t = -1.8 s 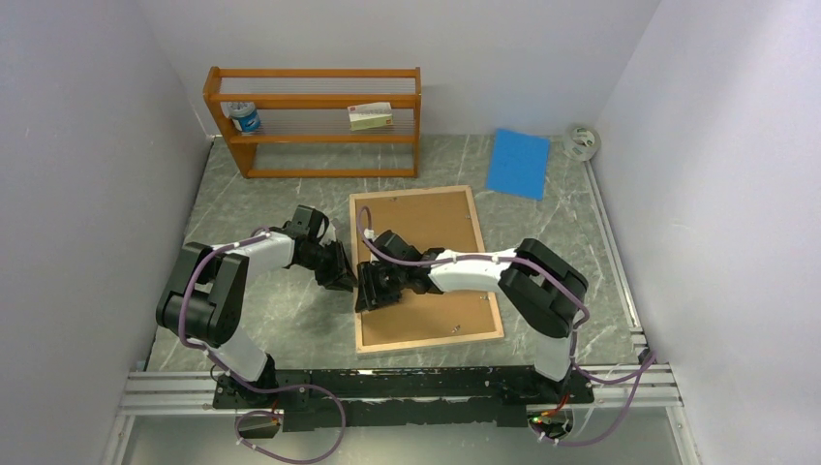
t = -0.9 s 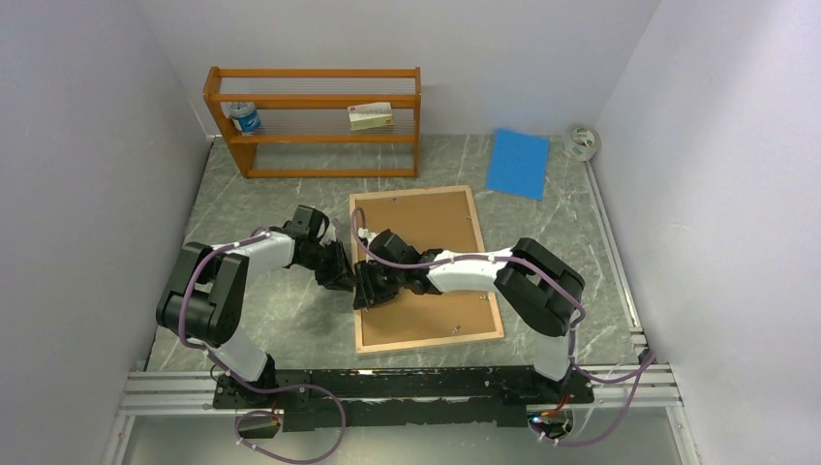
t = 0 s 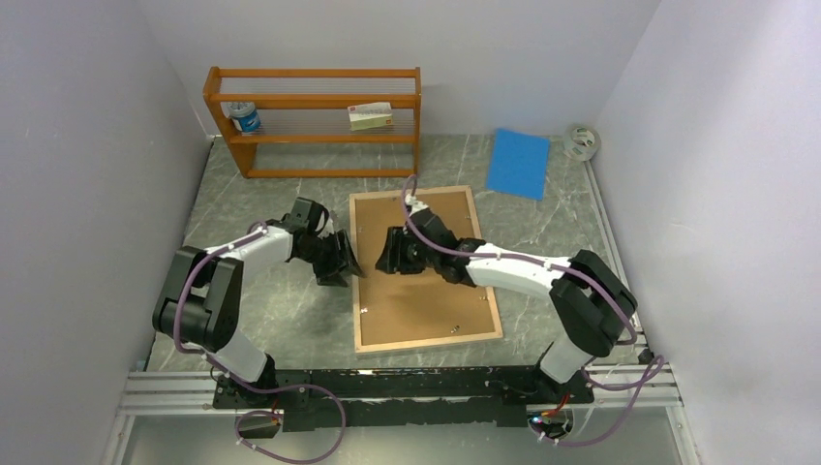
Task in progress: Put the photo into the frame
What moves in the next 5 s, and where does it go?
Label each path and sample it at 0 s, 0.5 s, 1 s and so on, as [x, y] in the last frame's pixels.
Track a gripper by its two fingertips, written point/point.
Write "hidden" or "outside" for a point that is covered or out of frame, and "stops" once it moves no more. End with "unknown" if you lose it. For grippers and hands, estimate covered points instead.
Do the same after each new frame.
robot's left gripper: [346, 283]/[363, 275] [343, 263]/[356, 255] [353, 260]/[358, 257] stops
robot's right gripper: [377, 265]/[390, 265] [373, 229]/[385, 232] [358, 227]/[367, 229] [352, 226]/[360, 228] [350, 224]/[361, 227] [376, 203]/[394, 208] [385, 197]/[403, 202] [379, 194]/[394, 199] stops

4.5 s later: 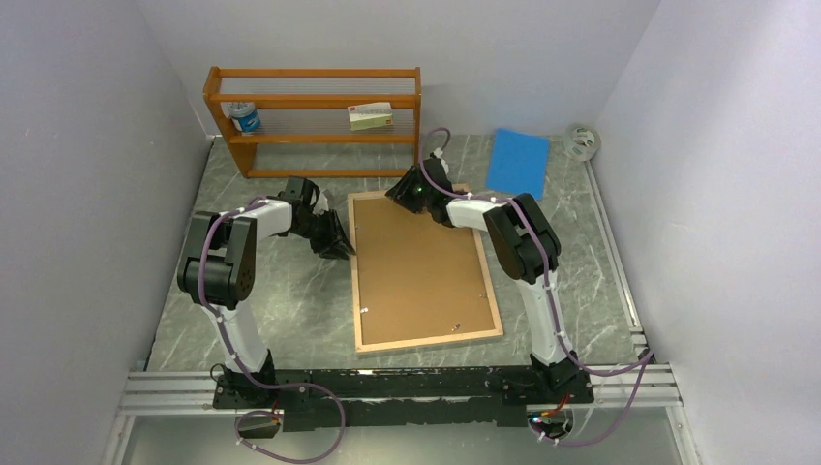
robot's right gripper: [386, 195]/[394, 200] [382, 194]/[389, 199] [383, 193]/[390, 199] [384, 194]/[390, 199] [383, 194]/[390, 198] [387, 193]/[394, 197] [383, 192]/[389, 196] [379, 191]/[384, 195] [377, 193]/[382, 196] [392, 189]/[406, 195] [437, 274]/[449, 276]

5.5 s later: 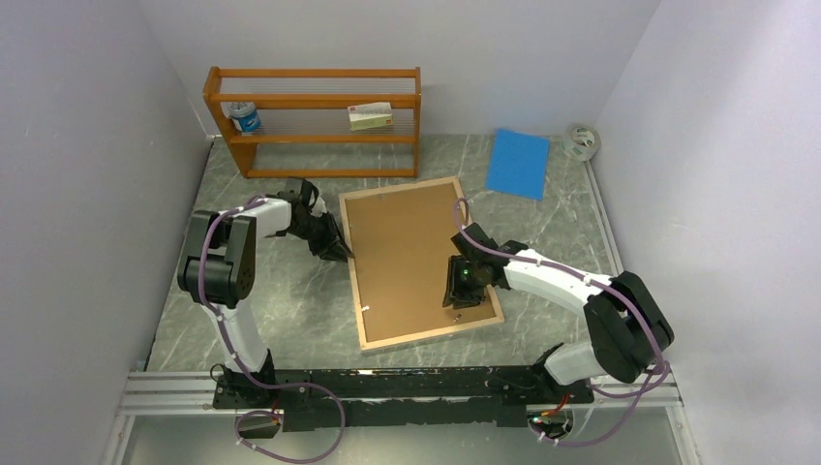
robot's right gripper: [445, 303]/[454, 305] [447, 309]/[456, 310] [449, 314]/[457, 315] [449, 313]/[461, 314] [451, 320]/[461, 320] [448, 324]/[459, 324] [471, 273]/[492, 278] [482, 273]/[499, 278] [480, 278]/[498, 282] [487, 288]/[500, 290] [487, 287]/[499, 289]

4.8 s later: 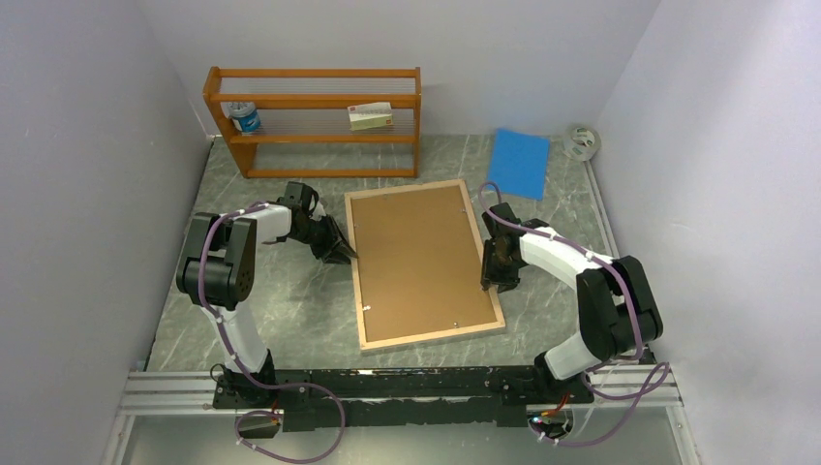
robot's left gripper: [352, 261]/[357, 257] [352, 261]/[357, 257] [346, 262]/[355, 255] [310, 256]/[321, 246] [303, 276]/[317, 261] [303, 277]/[316, 262] [304, 278]/[321, 257] [330, 237]/[342, 216] [345, 232]/[351, 221] [346, 237]/[353, 226] [348, 234]/[351, 228]
robot's right gripper: [487, 287]/[499, 289] [488, 286]/[498, 288] [476, 257]/[495, 261] [388, 242]/[409, 240] [337, 266]/[356, 259] [348, 272]/[363, 265] [353, 266]/[359, 264] [352, 245]/[358, 243] [361, 271]/[367, 269] [363, 277]/[368, 275] [352, 271]/[376, 257]

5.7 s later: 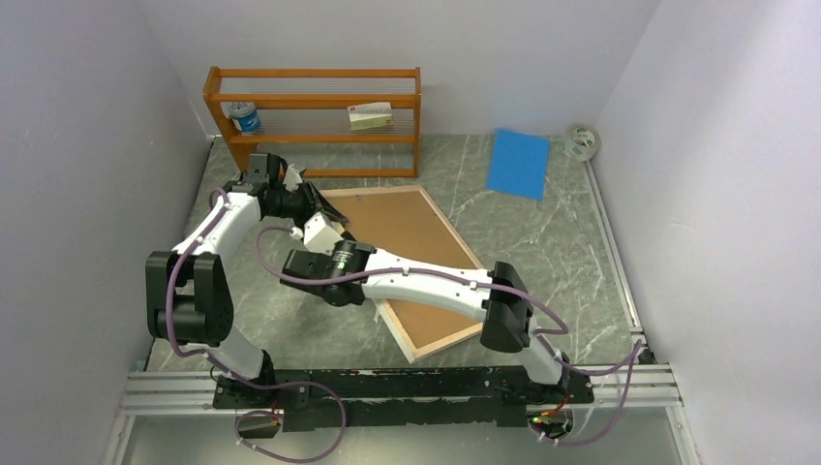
wooden picture frame with photo: [410, 261] [410, 256] [410, 249] [410, 243] [417, 237] [424, 232] [424, 231] [406, 247] [395, 256] [386, 265] [387, 273]
robot's left gripper: [343, 226]/[346, 221] [342, 222]/[346, 215] [332, 208]/[343, 185] [304, 192]/[318, 164] [263, 183]/[282, 155] [269, 203]/[288, 176] [280, 206]/[298, 182] [287, 208]/[303, 187] [295, 224]/[312, 204] [306, 242]/[320, 220] [307, 251]/[321, 229]
robot's right gripper: [361, 271]/[374, 260] [366, 263]/[373, 256] [374, 240]/[380, 233] [366, 235]/[373, 227] [369, 213]/[377, 207] [409, 192]/[418, 189] [443, 177]/[448, 176] [432, 191]/[435, 192] [421, 202]/[423, 204] [413, 214]/[417, 217] [410, 209]/[424, 214]

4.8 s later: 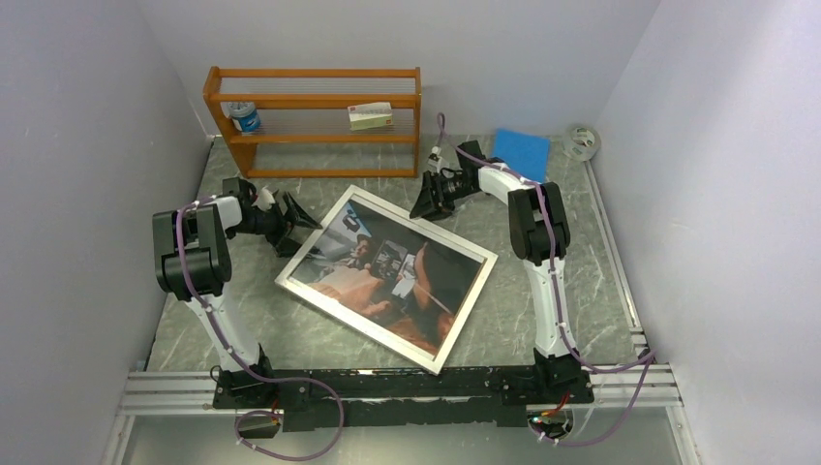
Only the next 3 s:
wooden picture frame with photo: [387, 271] [387, 276] [387, 276] [389, 268] [391, 257] stops
robot's left gripper: [307, 249]/[321, 227] [293, 258]/[313, 236] [289, 254]/[309, 236] [300, 260]/[319, 243] [301, 264]/[318, 247] [271, 260]/[299, 242] [237, 215]/[272, 199]
robot's right gripper: [410, 216]/[420, 220] [443, 192]/[466, 199] [478, 260]/[503, 277] [464, 260]/[488, 278] [454, 217]/[479, 229] [482, 193]/[513, 205] [531, 180]/[568, 200]

